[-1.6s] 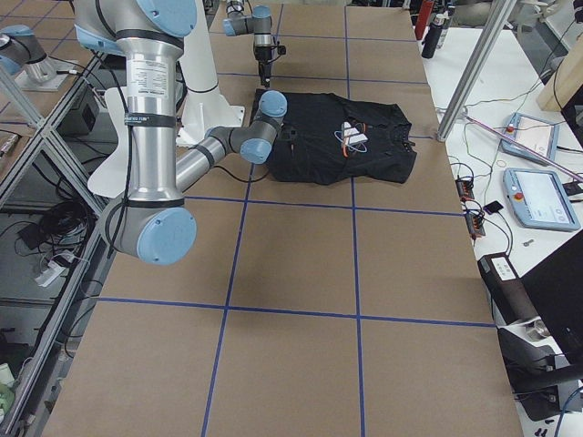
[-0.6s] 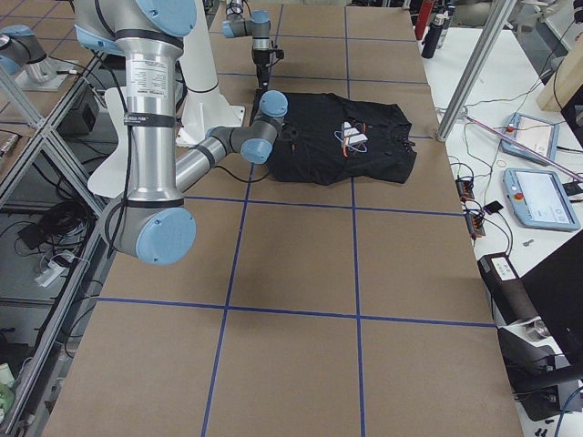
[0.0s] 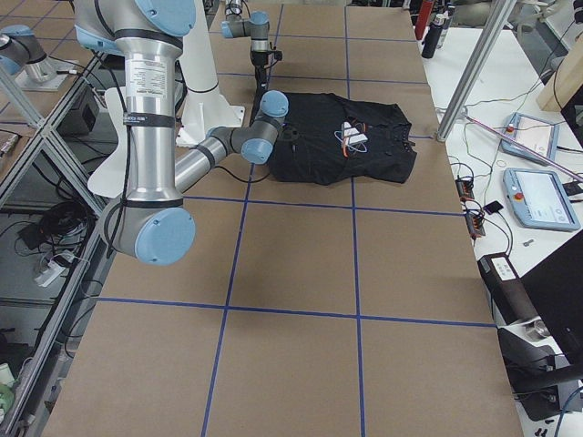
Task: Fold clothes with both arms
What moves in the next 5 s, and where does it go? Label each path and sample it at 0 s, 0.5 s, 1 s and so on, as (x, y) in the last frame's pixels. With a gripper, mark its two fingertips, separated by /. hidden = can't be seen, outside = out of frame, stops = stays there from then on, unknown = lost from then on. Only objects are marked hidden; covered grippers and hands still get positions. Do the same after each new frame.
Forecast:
black T-shirt: (334, 137) (334, 137) (334, 137) (331, 136) (328, 135) (325, 134) (310, 131) (293, 127) (297, 126) (313, 127) (318, 127)
robot's left gripper: (259, 89)/(262, 92) (259, 91)/(262, 94) (259, 92)/(261, 94) (260, 94)/(260, 94) (260, 91)/(260, 91) (253, 74)/(253, 74) (240, 67)/(240, 67) (223, 55)/(223, 55) (234, 54)/(234, 54) (260, 51)/(260, 51) (289, 51)/(289, 51)
robot's right gripper: (263, 151)/(263, 151) (264, 150)/(264, 151) (264, 151)/(264, 151) (264, 151)/(264, 151) (264, 151)/(264, 151) (257, 149)/(257, 149) (230, 144)/(230, 144) (216, 143)/(216, 143) (232, 140)/(232, 140) (274, 134)/(274, 134) (303, 137)/(303, 137)

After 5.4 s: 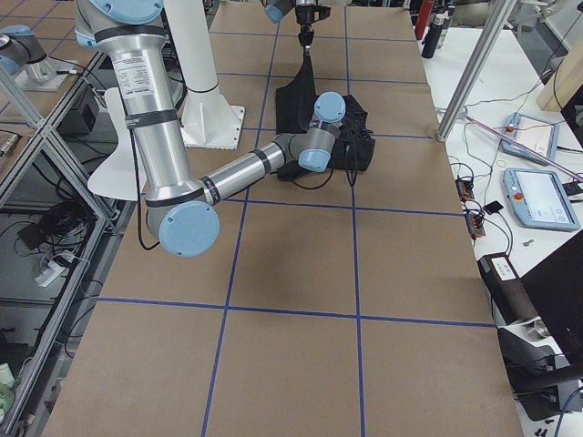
black T-shirt: (321, 127) (323, 128) (324, 128) (326, 128) (327, 129) (328, 130) (329, 130) (329, 130) (329, 131) stops
robot's left gripper: (307, 57)/(307, 57) (320, 59)/(320, 59) (336, 71)/(336, 71) (340, 72)/(340, 72) (343, 72)/(343, 72) (347, 73)/(347, 73) (348, 74)/(348, 74) (349, 75)/(349, 75) (350, 74)/(350, 75) (348, 72)/(355, 73) (347, 68)/(356, 69)
robot's right gripper: (322, 137)/(322, 137) (339, 143)/(339, 144) (352, 155)/(352, 155) (358, 158)/(358, 158) (363, 163)/(363, 163) (368, 158)/(367, 158) (368, 155)/(368, 155) (368, 155)/(368, 155) (368, 155)/(368, 156) (371, 149)/(364, 163) (356, 147)/(346, 167)

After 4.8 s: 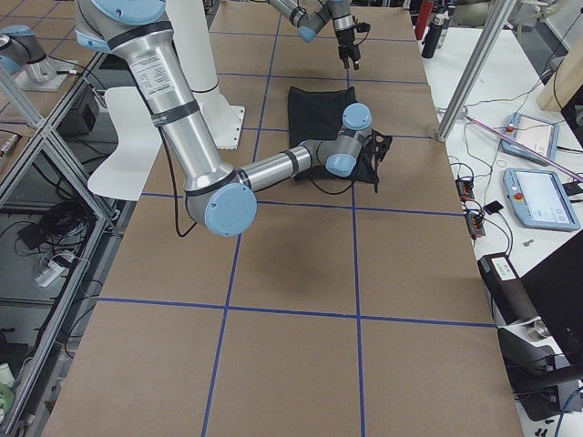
black T-shirt: (331, 135) (331, 135) (331, 135) (331, 135) (331, 135) (326, 134) (321, 134) (317, 134) (303, 135) (291, 136) (291, 136)
robot's left gripper: (347, 69)/(356, 70) (347, 66)/(355, 66) (346, 64)/(355, 64) (346, 63)/(354, 63) (346, 63)/(354, 63) (345, 63)/(354, 63) (345, 63)/(354, 63) (345, 62)/(354, 62) (345, 62)/(353, 63) (342, 64)/(350, 64) (318, 69)/(324, 70)
robot's right gripper: (365, 145)/(355, 166) (335, 152)/(325, 172) (313, 159)/(304, 178) (305, 162)/(296, 181) (302, 164)/(293, 181) (300, 168)/(294, 179) (294, 169)/(293, 170) (269, 145)/(268, 146) (236, 126)/(236, 127) (240, 115)/(236, 128) (277, 111)/(271, 133)

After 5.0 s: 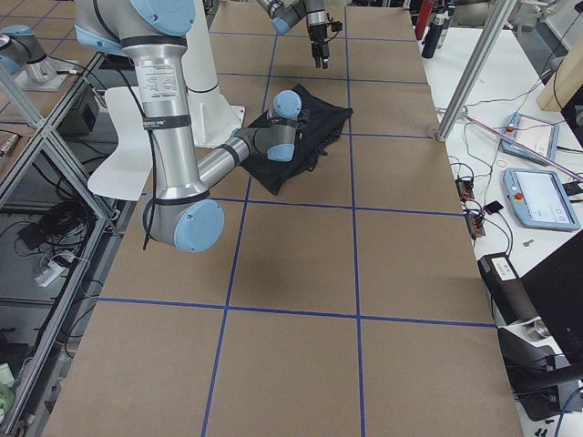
black T-shirt: (291, 136) (291, 136) (291, 136) (291, 136) (291, 136) (291, 136) (291, 136) (297, 132) (305, 127) (323, 124) (330, 124)
robot's left gripper: (319, 68)/(326, 69) (303, 73)/(309, 76) (295, 79)/(301, 83) (293, 85)/(299, 90) (294, 87)/(300, 92) (295, 89)/(299, 93) (296, 91)/(297, 91) (305, 86)/(305, 86) (335, 86)/(335, 86) (360, 89)/(361, 89) (380, 93)/(380, 93)
robot's right gripper: (275, 110)/(269, 132) (292, 114)/(285, 136) (292, 114)/(286, 136) (292, 113)/(286, 135) (292, 113)/(286, 134) (293, 113)/(286, 134) (293, 112)/(287, 134) (295, 113)/(288, 135) (297, 116)/(290, 138) (300, 119)/(293, 141) (304, 121)/(297, 143)

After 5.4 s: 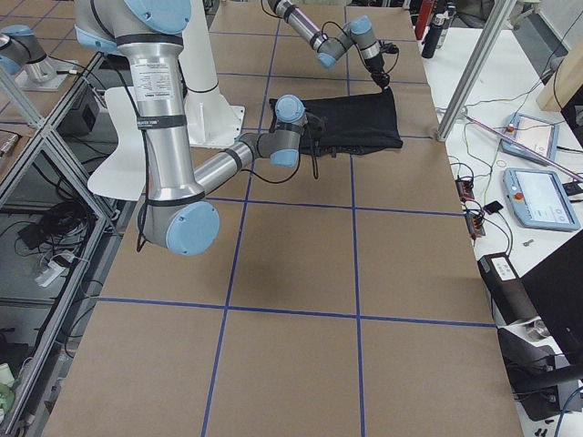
robot's left gripper: (385, 94)/(386, 94) (386, 92)/(389, 93) (385, 82)/(394, 84) (376, 75)/(384, 77) (367, 68)/(374, 69) stops
robot's right gripper: (305, 121)/(298, 143) (306, 122)/(299, 144) (310, 123)/(304, 145) (306, 130)/(304, 151) (296, 130)/(299, 147) (287, 136)/(291, 151) (287, 140)/(291, 154) (288, 142)/(292, 155) stops

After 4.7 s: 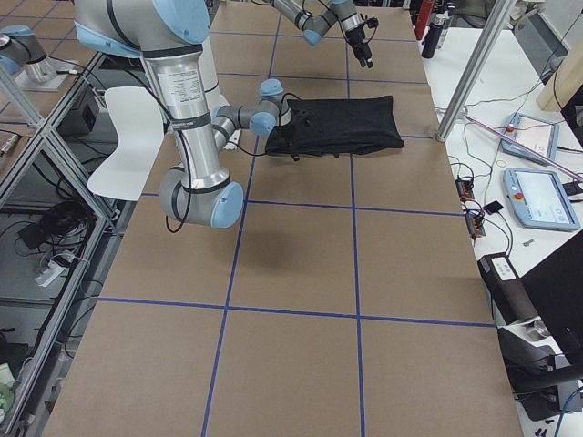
robot's right gripper: (292, 146)/(296, 160) (292, 141)/(297, 155) (294, 139)/(299, 152) (299, 141)/(304, 154) (303, 145)/(308, 158) (306, 148)/(312, 161) (306, 142)/(311, 155) (302, 138)/(308, 151) (300, 141)/(306, 154) (302, 144)/(308, 157) (305, 145)/(311, 159)

